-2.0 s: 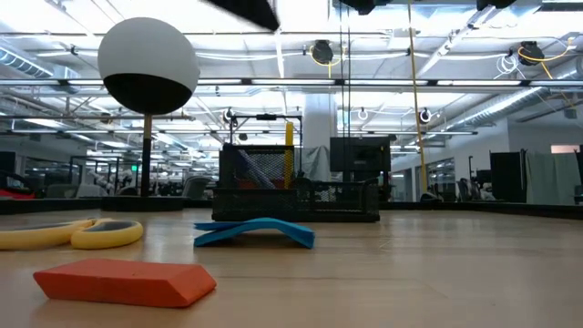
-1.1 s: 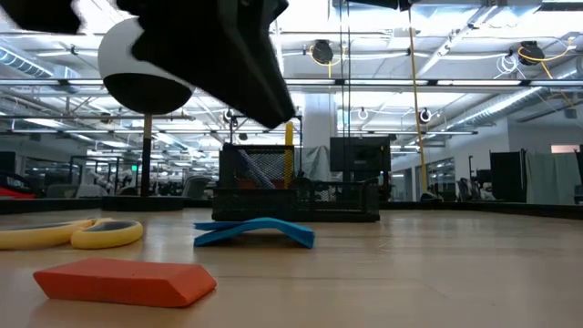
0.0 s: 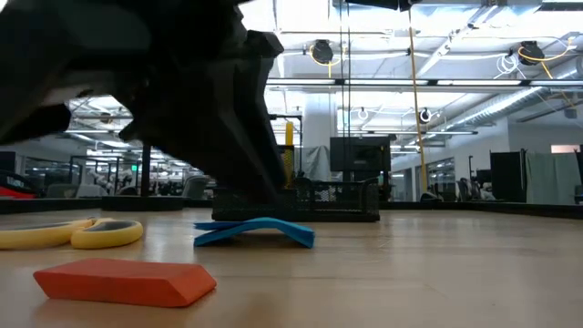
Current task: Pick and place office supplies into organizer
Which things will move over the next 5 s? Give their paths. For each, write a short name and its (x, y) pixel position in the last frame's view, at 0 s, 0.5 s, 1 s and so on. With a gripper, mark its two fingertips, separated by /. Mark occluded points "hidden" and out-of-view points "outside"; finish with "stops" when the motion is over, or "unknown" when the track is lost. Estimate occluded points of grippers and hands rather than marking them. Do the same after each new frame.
blue sticky note pad: (255, 231) (253, 234) (253, 235) (251, 234) (246, 232) (240, 230) (240, 230) (245, 229) (246, 225) (248, 205) (250, 186)
robot's left gripper: (286, 184)/(275, 200) (288, 207)/(278, 223) (290, 233)/(281, 252) (286, 230)/(276, 250) (272, 226)/(260, 248) (258, 215)/(247, 235) (258, 216)/(248, 234) (268, 217)/(261, 234) (259, 224)/(255, 235) (254, 230)/(253, 231) (265, 171)/(265, 172)

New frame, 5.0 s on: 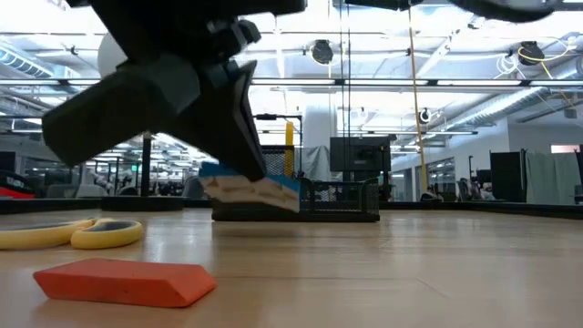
blue sticky note pad: (250, 186) (274, 155) (301, 147) (314, 148) (325, 149) (335, 151) (338, 173) (339, 201) (339, 208) stops
robot's left gripper: (265, 171)/(265, 172) (290, 138)/(290, 138) (311, 137)/(311, 137) (334, 134)/(334, 134) (347, 139)/(347, 139) (349, 141)/(349, 141) (346, 143)/(346, 145) (340, 138)/(345, 154) (334, 139)/(338, 157) (327, 117)/(329, 136) (307, 90)/(305, 105)

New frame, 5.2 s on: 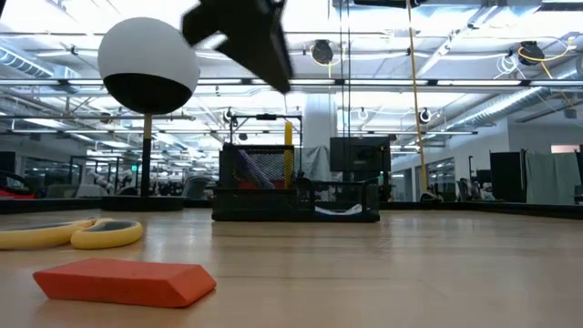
robot's left gripper: (292, 75)/(289, 88) (257, 68)/(246, 74) (211, 86)/(175, 84) (197, 67)/(144, 57) (177, 66)/(113, 55) (168, 160)/(110, 161) (175, 182)/(123, 185) (182, 181)/(152, 180) (183, 171)/(189, 154) (193, 163)/(224, 139) (171, 178)/(213, 161)

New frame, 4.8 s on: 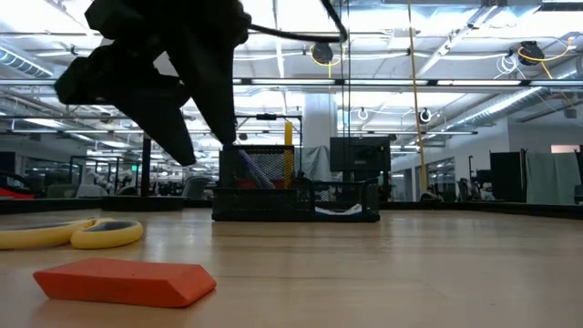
yellow-handled scissors: (77, 232) (77, 232) (77, 232) (77, 232) (89, 224) (111, 209) (132, 195) (166, 122) (202, 32) (211, 28) (220, 24)
robot's left gripper: (195, 165)/(233, 143) (140, 218)/(192, 203) (150, 214)/(202, 199) (119, 218)/(169, 210) (109, 255)/(161, 250) (111, 266)/(129, 266) (138, 244)/(141, 244) (192, 134)/(195, 134) (222, 9)/(223, 8) outside (241, 27)/(242, 27)
robot's right gripper: outside (369, 14)/(380, 15) (369, 18)/(380, 18) (369, 19)/(380, 19) (370, 27)/(381, 27) (370, 28)/(381, 28) (370, 28)/(381, 28) (371, 33)/(380, 27) (356, 28)/(361, 30) (356, 27)/(361, 32) (356, 32)/(357, 25)

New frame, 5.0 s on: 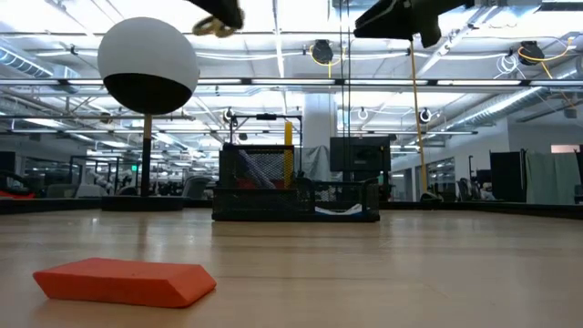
yellow-handled scissors: (220, 24) (273, 43) (290, 40) (314, 59) (318, 54) (322, 49) (325, 44) (323, 42) (322, 43) (322, 30) (330, 21)
robot's left gripper: (241, 27)/(242, 27) (289, 44)/(290, 44) (307, 36)/(309, 35) (331, 54)/(333, 53) (346, 38)/(348, 37) (347, 36)/(348, 35) (345, 38)/(349, 34) (338, 41)/(343, 36) (331, 46)/(346, 31) (305, 20)/(319, 5) outside
robot's right gripper: (356, 32)/(357, 25) (360, 36)/(355, 19) (346, 44)/(340, 21) (339, 47)/(332, 22) (335, 45)/(328, 19) (337, 45)/(336, 42) (336, 46)/(335, 42) (335, 45)/(334, 41) (336, 45)/(335, 41) (335, 40)/(334, 36) (329, 17)/(329, 14)

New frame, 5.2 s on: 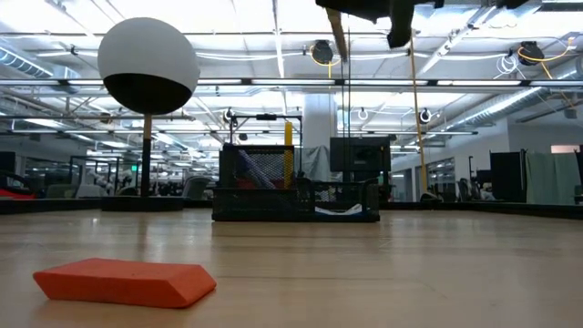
yellow-handled scissors: (335, 20) (332, 11) (342, 15) (341, 20) (341, 20) (343, 21) (340, 18) (304, 48) (287, 70) (274, 98) (248, 149)
yellow pen: (289, 164) (289, 164) (289, 164) (289, 164) (289, 164) (289, 164) (289, 164) (289, 164) (289, 164) (282, 165) (266, 168)
robot's left gripper: outside outside outside (212, 12)/(225, 10) outside outside outside stops
robot's right gripper: (320, 3)/(320, 1) outside (337, 4)/(336, 5) (335, 19)/(334, 20) (335, 18)/(335, 19) (336, 20)/(336, 21) (335, 17)/(335, 18) (301, 44)/(300, 45) (285, 78)/(284, 79) (284, 79)/(283, 82) (284, 79)/(282, 84)

